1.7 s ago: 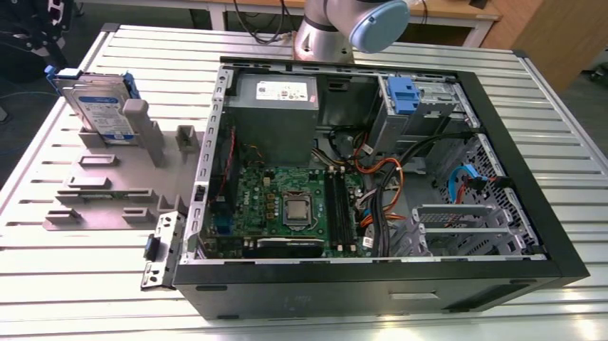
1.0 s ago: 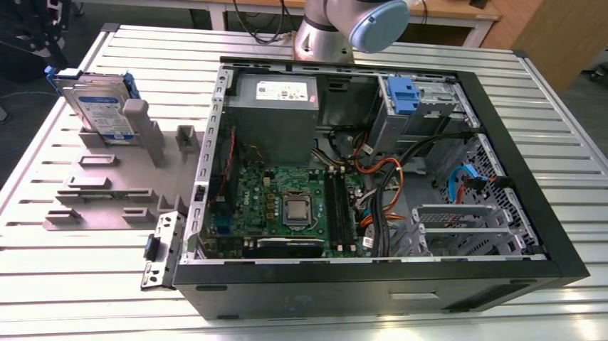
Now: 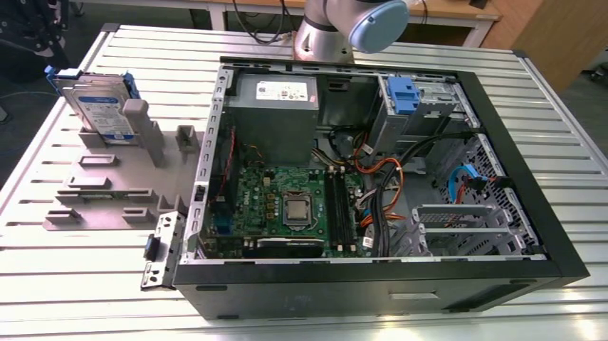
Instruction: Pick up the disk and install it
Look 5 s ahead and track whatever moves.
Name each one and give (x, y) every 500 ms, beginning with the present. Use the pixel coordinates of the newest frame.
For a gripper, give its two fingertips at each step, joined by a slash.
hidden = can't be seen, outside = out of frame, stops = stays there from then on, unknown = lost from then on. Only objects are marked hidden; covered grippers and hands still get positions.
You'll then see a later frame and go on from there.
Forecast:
gripper: (64, 68)/(64, 69) (65, 68)/(64, 68) (65, 68)/(64, 68) (65, 68)/(64, 68) (65, 69)/(65, 70) (67, 70)/(64, 73) (70, 67)/(59, 78) (74, 64)/(57, 82) (77, 67)/(60, 87) (79, 72)/(63, 92) (80, 77)/(67, 96)

